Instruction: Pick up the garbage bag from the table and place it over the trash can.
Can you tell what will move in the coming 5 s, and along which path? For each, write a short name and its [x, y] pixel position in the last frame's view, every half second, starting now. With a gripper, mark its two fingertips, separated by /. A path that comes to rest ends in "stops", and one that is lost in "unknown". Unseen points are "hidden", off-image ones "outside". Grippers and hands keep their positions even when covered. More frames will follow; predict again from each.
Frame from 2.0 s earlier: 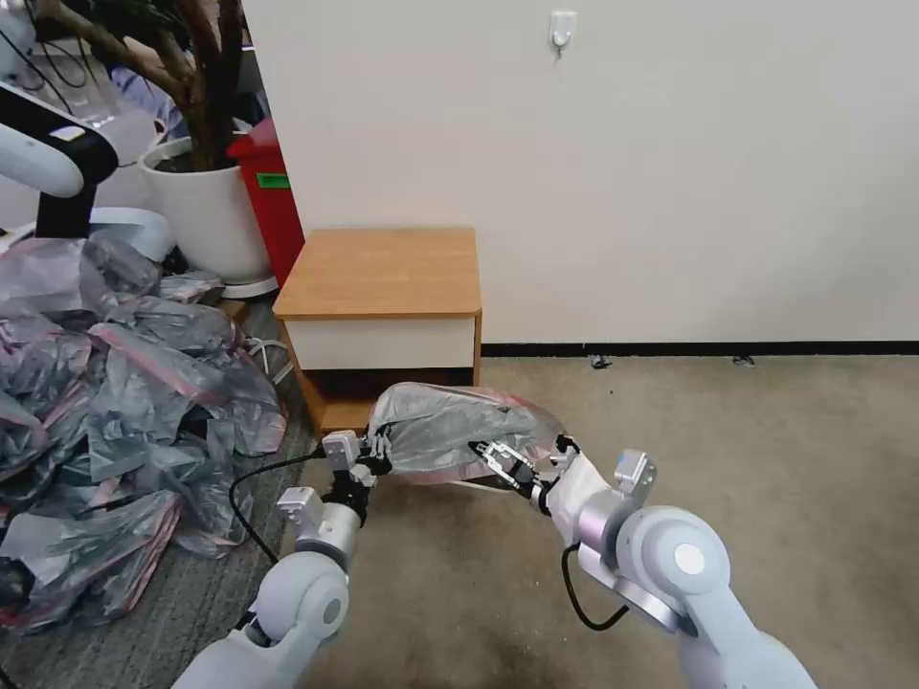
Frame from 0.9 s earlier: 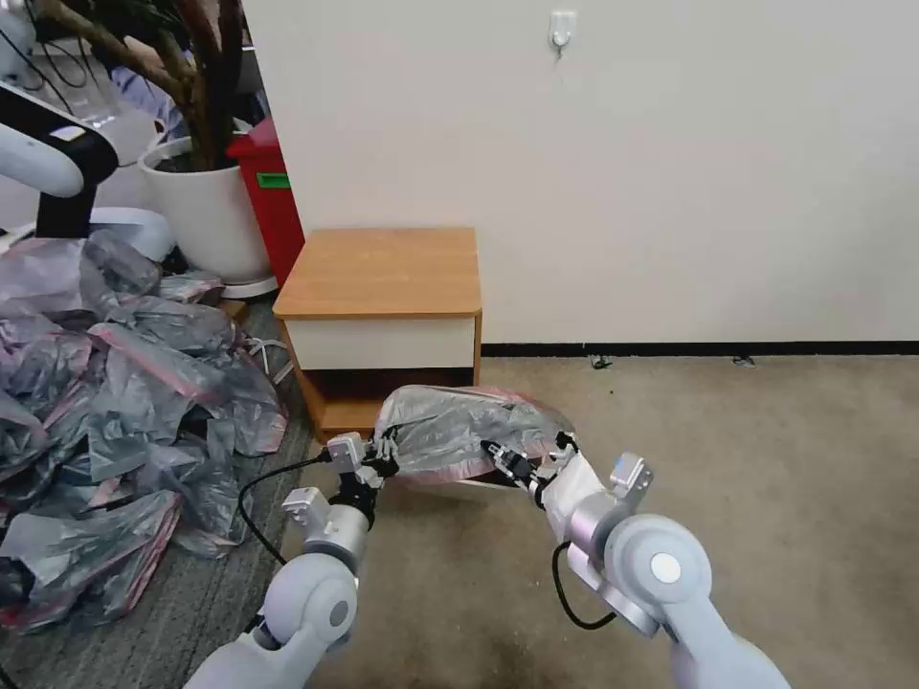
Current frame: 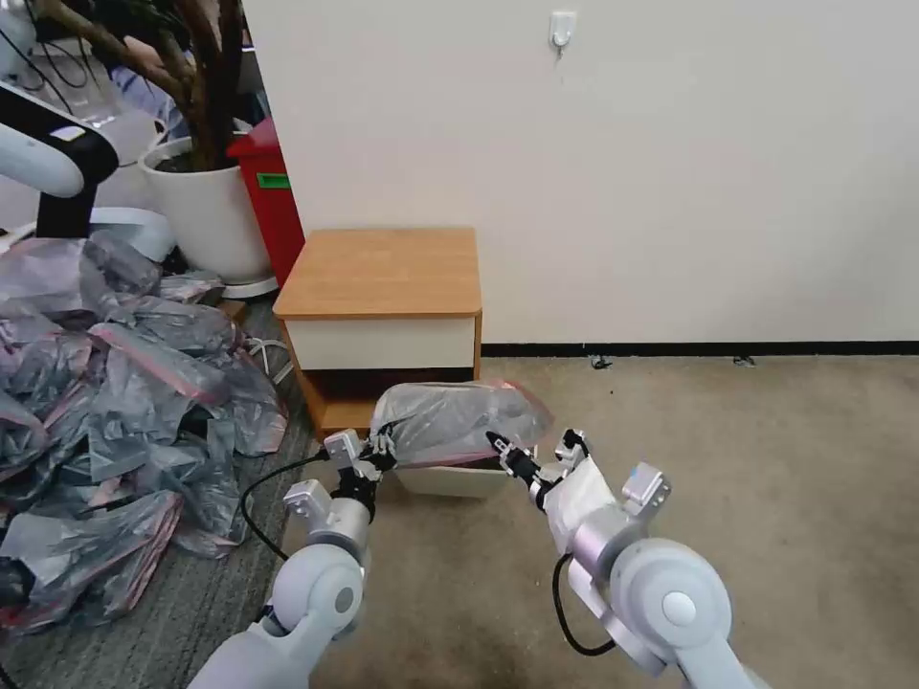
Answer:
gray garbage bag: [461, 425] [457, 422] [458, 425] [460, 428] [454, 431] [445, 434] [446, 436] [450, 438] [452, 440] stops
robot's right gripper: [491, 434]/[490, 433] [503, 453]/[503, 453] [511, 472]/[511, 472] [518, 478]/[516, 477] [536, 493]/[511, 478] [580, 461]/[526, 452] [579, 436]/[525, 445] [573, 427]/[520, 437] [584, 428]/[532, 437] [584, 429]/[540, 436] [573, 429]/[536, 439]

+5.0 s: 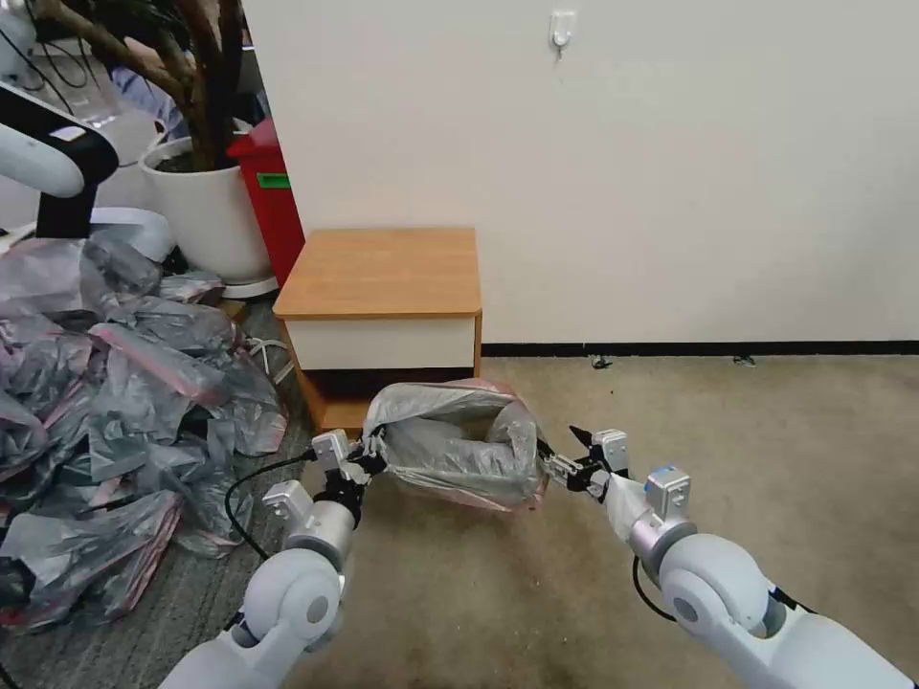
gray garbage bag: [458, 444] [460, 441] [463, 444] [465, 451] [462, 459] [459, 463] [462, 467] [466, 468] stops
white trash can: [448, 445] [449, 443] [454, 447] [457, 456] [456, 465] [454, 468] [459, 469] [466, 471] stops
robot's left gripper: [380, 421]/[384, 419] [382, 418]/[387, 416] [384, 421]/[389, 419] [386, 429]/[391, 427] [386, 444]/[391, 443] [381, 444]/[386, 443] [386, 443]/[391, 441] [391, 440]/[396, 439] [397, 442]/[402, 440] [402, 446]/[407, 444] [402, 450]/[407, 448]
robot's right gripper: [573, 429]/[536, 439] [549, 436]/[537, 441] [547, 438]/[547, 438] [547, 442]/[546, 442] [553, 445]/[552, 445] [552, 455]/[551, 455] [546, 468]/[546, 468] [536, 478]/[536, 478] [537, 482]/[536, 482] [541, 479]/[541, 479] [554, 475]/[543, 477]

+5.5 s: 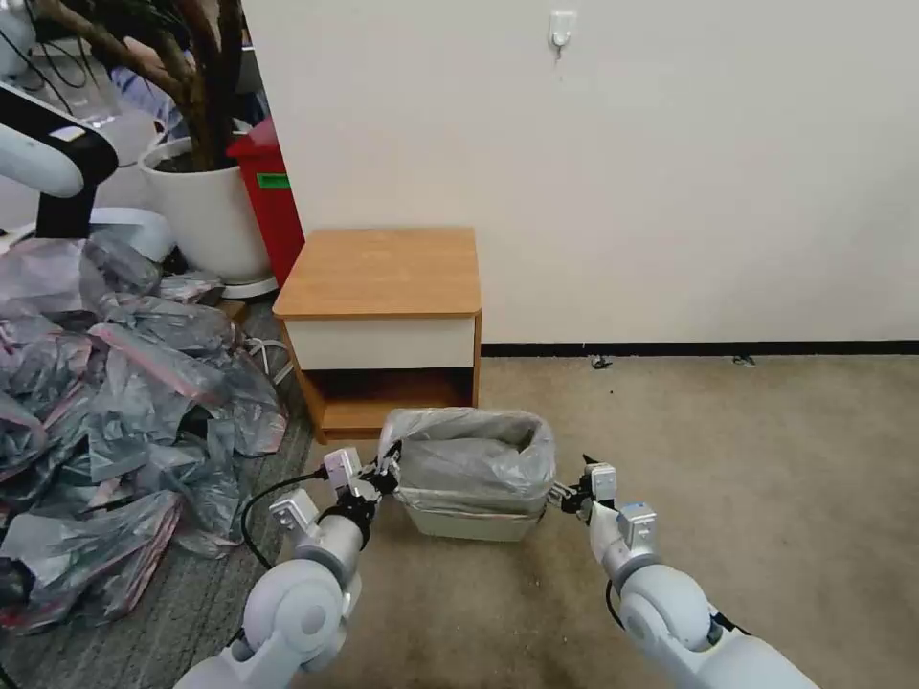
gray garbage bag: [468, 464] [467, 461] [463, 454] [456, 453] [447, 451] [449, 452] [459, 458] [467, 470] [473, 477] [480, 481] [488, 484]
white trash can: [468, 474] [467, 471] [463, 462] [456, 460] [447, 456] [449, 455] [459, 459] [467, 470] [473, 477] [480, 481] [488, 484]
robot's left gripper: [396, 447]/[401, 445] [395, 445]/[399, 443] [390, 436]/[394, 434] [382, 435]/[386, 433] [375, 433]/[380, 431] [377, 430]/[382, 429] [393, 426]/[398, 426] [409, 429]/[415, 431] [415, 432]/[421, 433] [423, 436]/[429, 438] [427, 438]/[432, 439]
robot's right gripper: [583, 459]/[539, 466] [597, 456]/[545, 461] [606, 459]/[553, 464] [619, 453]/[564, 457] [641, 409]/[586, 411] [577, 386]/[550, 394] [504, 435]/[503, 435] [494, 480]/[494, 480] [495, 479]/[495, 480] [479, 487]/[479, 487] [475, 498]/[475, 498]

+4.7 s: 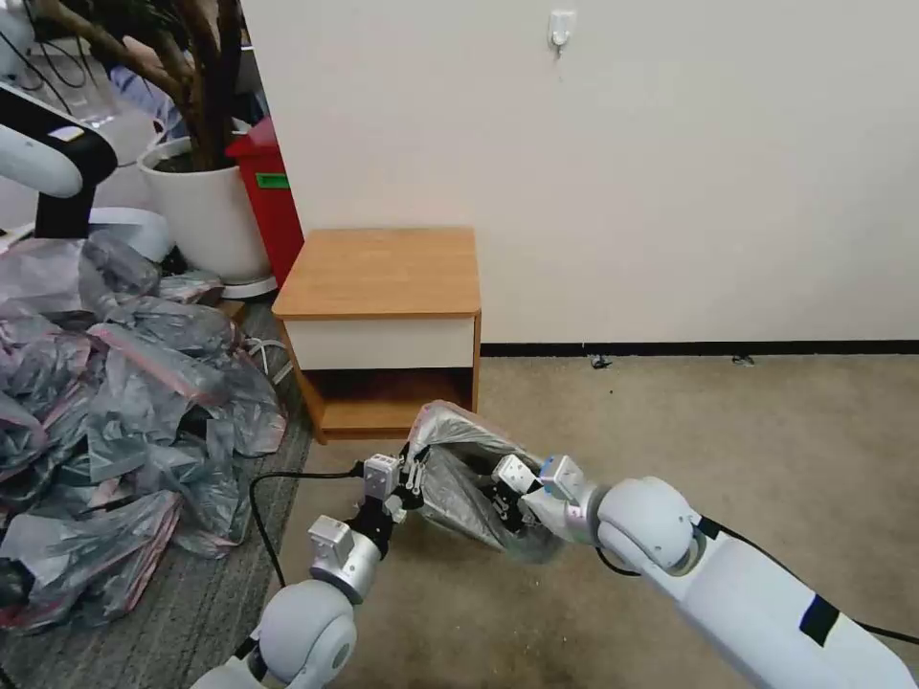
gray garbage bag: [484, 482] [491, 485] [493, 487] [494, 489] [495, 491] [495, 492] [492, 490] [487, 488] [481, 485] [475, 483] [466, 494]
white trash can: [484, 482] [491, 485] [493, 487] [494, 489] [495, 491] [495, 492] [492, 490] [486, 490] [480, 490] [474, 491] [466, 504]
robot's left gripper: [425, 436]/[431, 437] [430, 438]/[435, 440] [433, 440]/[438, 442] [436, 441]/[441, 443] [437, 442]/[442, 443] [438, 442]/[443, 444] [432, 442]/[437, 443] [421, 443]/[426, 443] [407, 445]/[412, 444] [399, 459]/[403, 457] [394, 473]/[399, 471]
robot's right gripper: [477, 492]/[477, 492] [475, 500]/[475, 500] [475, 501]/[475, 501] [477, 499]/[477, 499] [477, 500]/[477, 500] [478, 498]/[478, 498] [474, 493]/[474, 493] [458, 477]/[458, 478] [484, 435]/[484, 435] [588, 340]/[569, 347] [635, 339]/[574, 358]

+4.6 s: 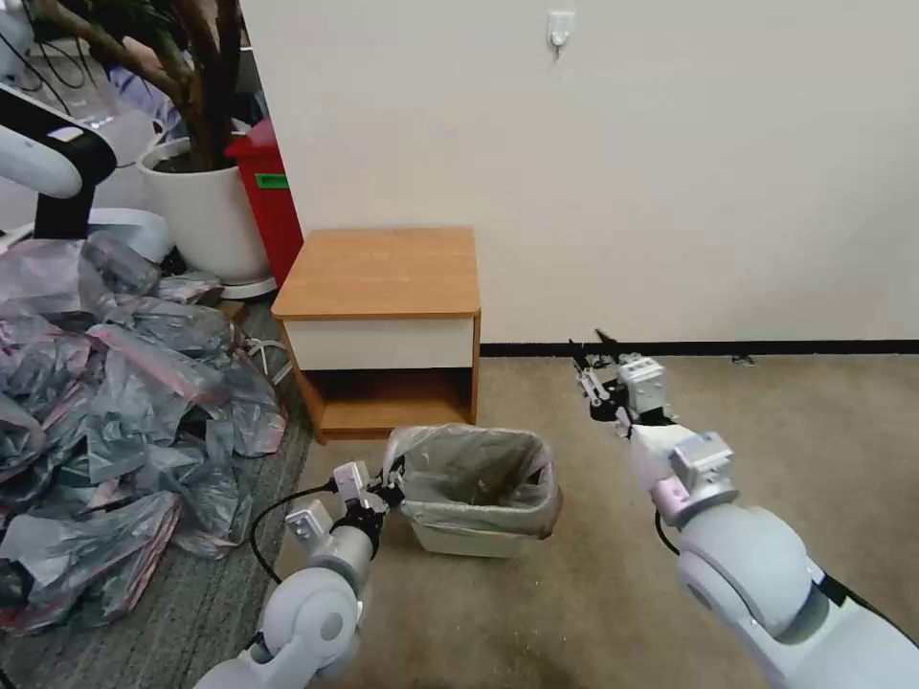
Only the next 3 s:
gray garbage bag: [474, 482] [464, 497] [459, 500] stops
white trash can: [472, 491] [464, 508] stops
robot's left gripper: [399, 462]/[403, 460] [390, 480]/[401, 475] [367, 494]/[405, 480] [329, 449]/[376, 446] [235, 416]/[311, 414] [239, 440]/[314, 436] [249, 454]/[321, 449]
robot's right gripper: [600, 333]/[574, 343] [641, 342]/[571, 363] [639, 346]/[564, 369] [668, 348]/[591, 366] [693, 372]/[615, 380] [665, 421]/[594, 435] [664, 433]/[595, 445]

